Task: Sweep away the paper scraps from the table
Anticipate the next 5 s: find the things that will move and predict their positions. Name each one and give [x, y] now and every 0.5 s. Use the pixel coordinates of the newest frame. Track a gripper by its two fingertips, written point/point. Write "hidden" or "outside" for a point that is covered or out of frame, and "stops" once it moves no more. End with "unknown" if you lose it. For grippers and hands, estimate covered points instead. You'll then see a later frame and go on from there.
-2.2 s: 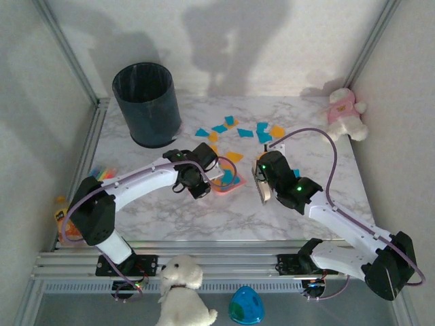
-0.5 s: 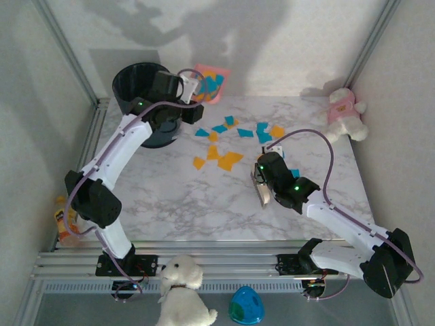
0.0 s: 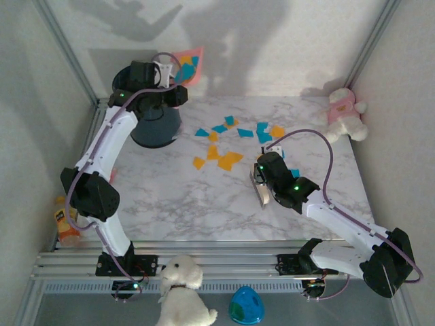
pink dustpan: [186, 69] [173, 59] [164, 57] [161, 59] [156, 61] [153, 62] [149, 63] [151, 64] [164, 71] [177, 79] [188, 107]
blue paper scrap: [186, 71] [173, 62] [162, 60] hidden hidden hidden hidden hidden hidden hidden hidden
blue paper scrap: [194, 61] [178, 48] [163, 53] hidden hidden hidden hidden hidden hidden hidden hidden
orange paper scrap: [186, 61] [172, 51] [160, 51] [157, 56] hidden hidden hidden hidden hidden hidden hidden
robot's left gripper: [182, 94]/[187, 94] [176, 84]/[180, 83] [169, 82]/[172, 79] [169, 83]/[170, 79] [168, 82]/[167, 77] [167, 79]/[165, 74] [165, 79]/[162, 74] [164, 78]/[161, 74] [164, 75]/[164, 70] [181, 96]/[185, 94] [180, 130]/[185, 131]

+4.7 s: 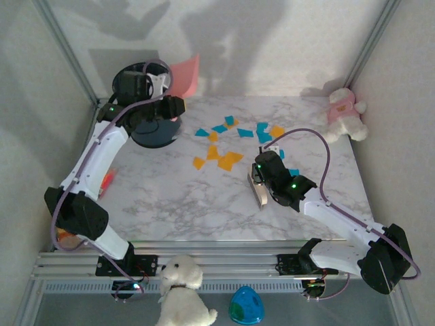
pink dustpan: [182, 81] [188, 122] [190, 138] [188, 144] stops
wooden hand brush: [260, 185] [260, 185] [257, 183] [247, 174] [233, 159] [218, 153] [221, 161] [225, 165] [225, 161] [225, 157] [230, 161]
orange paper scrap: [198, 163] [198, 163] [198, 163] [198, 163] [198, 163] [198, 163] [202, 167] [207, 170] [212, 171] [217, 172] [224, 177]
orange paper scrap: [213, 153] [213, 153] [213, 153] [213, 153] [213, 153] hidden hidden [211, 155] [213, 158] [214, 161] [218, 165]
orange paper scrap: [225, 163] [225, 163] [225, 163] [225, 163] hidden [225, 163] hidden hidden hidden [235, 162] hidden
robot's left gripper: [181, 107]/[185, 106] [178, 143]/[183, 144] [178, 158]/[183, 160] [175, 164]/[180, 166] stops
robot's right gripper: [257, 166]/[263, 166] [257, 166]/[263, 166] [254, 165]/[260, 165] [251, 155]/[256, 156] [240, 138]/[245, 139] [225, 130]/[229, 131] [224, 138]/[228, 140] [241, 146]/[245, 147] [244, 140]/[249, 141] [235, 135]/[240, 136] [238, 136]/[243, 138]

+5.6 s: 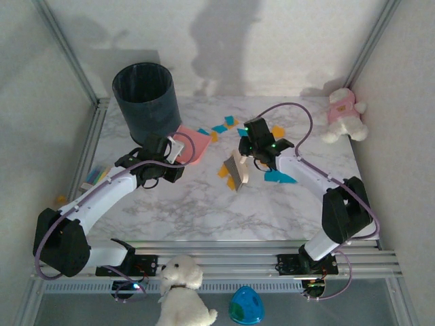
pink dustpan: [189, 146] [190, 147] [190, 148] [191, 148] [191, 148] [193, 151] [199, 162] [204, 181] [206, 192] [209, 194] [211, 194]
wooden hand brush: [238, 168] [241, 159] [256, 149] [256, 149] [253, 154] [252, 159] [256, 164] [258, 166] [259, 166] [256, 168] [250, 169]
orange paper scrap: hidden hidden [241, 164] [241, 164] [241, 165] [240, 167] [238, 169] [238, 170] stops
orange paper scrap: hidden hidden [241, 156] [241, 156] [240, 158] [240, 162] [240, 165] [240, 166] stops
robot's left gripper: [176, 167]/[180, 169] [176, 167]/[181, 169] [176, 168]/[181, 170] [177, 168]/[182, 170] [177, 168]/[182, 170] [178, 169]/[183, 171] [181, 178]/[185, 181] [181, 191]/[184, 196] [183, 200]/[185, 204] [186, 199]/[188, 204] [187, 198]/[190, 203]
robot's right gripper: [244, 145]/[249, 146] [247, 135]/[252, 136] [252, 128]/[258, 127] [250, 128]/[255, 127] [243, 131]/[248, 129] [239, 141]/[244, 139] [247, 142]/[252, 141] [252, 142]/[257, 142] [255, 142]/[260, 141] [250, 145]/[256, 144] [242, 149]/[247, 147]

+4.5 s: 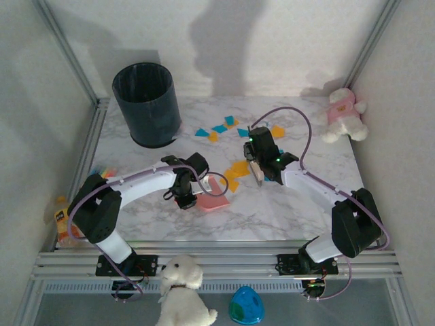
pink dustpan: [209, 194] [211, 194] [212, 192] [212, 192] [212, 192] [213, 191] [213, 190] [213, 190] [213, 190] [213, 190] [213, 182]
wooden hand brush: [256, 168] [250, 169] [246, 171] [240, 172] [234, 176] [230, 181] [230, 181] [229, 181] [228, 181] [230, 180] [243, 176]
orange paper scrap: [232, 185] [232, 185] [232, 186] [228, 190] [225, 194] [224, 196] [223, 196] [223, 196] [223, 196] [222, 196] [222, 185]
orange paper scrap: [227, 177] [226, 179] [225, 181] [221, 183] [217, 186] [214, 188] [212, 188] [211, 189] [209, 190] [209, 190] [211, 181]
orange paper scrap: [238, 170] [235, 172] [233, 175] [226, 179] [221, 183] [219, 184] [219, 185] [218, 185] [217, 186] [217, 186] [218, 178]
orange paper scrap: [240, 166] [238, 168] [235, 171] [227, 176] [221, 179] [218, 179] [217, 180] [217, 180] [216, 180] [216, 181] [217, 173]
robot's left gripper: [186, 199]/[188, 204] [187, 198]/[190, 203] [188, 197]/[191, 202] [188, 197]/[191, 202] [189, 197]/[191, 201] [188, 196]/[191, 201] [188, 196]/[191, 201] [188, 196]/[191, 200] [188, 196]/[191, 200] [188, 196]/[191, 200] [189, 190]/[192, 195]
robot's right gripper: [250, 145]/[256, 144] [242, 149]/[247, 147] [236, 152]/[241, 150] [231, 155]/[236, 153] [227, 157]/[232, 155] [228, 157]/[233, 155] [235, 153]/[240, 152] [228, 158]/[233, 157] [225, 159]/[230, 158] [229, 158]/[234, 157] [242, 156]/[248, 156]

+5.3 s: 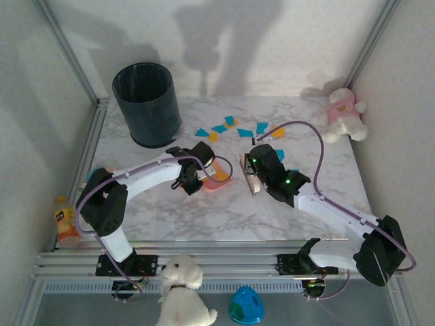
pink dustpan: [213, 176] [211, 148] [204, 109] [190, 77] [171, 68] [164, 65] [160, 64] [157, 63] [152, 63] [149, 64] [148, 65]
wooden hand brush: [251, 174] [262, 172] [264, 175] [264, 176] stops
orange paper scrap: [222, 177] [220, 149] [210, 114] [195, 84] [173, 74] [163, 71] [158, 70] [154, 69] hidden hidden hidden
orange paper scrap: [212, 175] [211, 146] [200, 114] [186, 86] [167, 76] [159, 73] hidden hidden hidden hidden hidden
orange paper scrap: [219, 172] [217, 144] [206, 106] [192, 79] [171, 71] [162, 68] [157, 67] [153, 66] hidden hidden hidden
orange paper scrap: [217, 167] [216, 140] [212, 103] [190, 75] [171, 68] [163, 65] [158, 64] [153, 63] hidden hidden hidden
robot's left gripper: [190, 183]/[193, 187] [191, 159]/[195, 163] [192, 130]/[197, 132] [184, 102]/[189, 103] [172, 93]/[177, 91] [167, 91]/[170, 88] [166, 86]/[168, 82] [165, 84]/[166, 80] [163, 83]/[162, 78] [162, 82]/[160, 77] [161, 82]/[158, 78]
robot's right gripper: [250, 155]/[255, 154] [264, 154]/[270, 154] [268, 156]/[273, 156] [267, 157]/[273, 157] stops

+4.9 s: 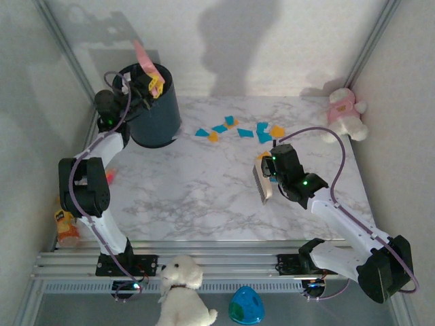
pink dustpan: [148, 65] [146, 65] [153, 60] [194, 87] [223, 126] [229, 163] [229, 177] [229, 183] [229, 184] stops
wooden hand brush: [264, 179] [264, 179] [263, 180] [264, 179] [267, 177] [278, 180] [284, 182] [287, 183] [279, 184] [272, 184] [266, 185]
blue paper scrap: [273, 175] [273, 175] [273, 175] [273, 175] [273, 175] [273, 175] [273, 175] [272, 175] [264, 177] [257, 178] [251, 179]
robot's left gripper: [161, 83]/[159, 78] [160, 81]/[157, 77] [163, 82]/[164, 78] [193, 110]/[197, 109] [211, 147]/[216, 149] [210, 175]/[213, 180] [209, 185]/[212, 190] [207, 188]/[210, 193] stops
robot's right gripper: [267, 159]/[272, 160] [267, 159]/[272, 160] [266, 160]/[271, 160] [267, 159]/[273, 160] [274, 156]/[279, 157] [283, 160]/[289, 161] [291, 159]/[297, 160] [289, 160]/[295, 161] [282, 159]/[288, 160] [271, 162]/[277, 162] [267, 159]/[272, 159]

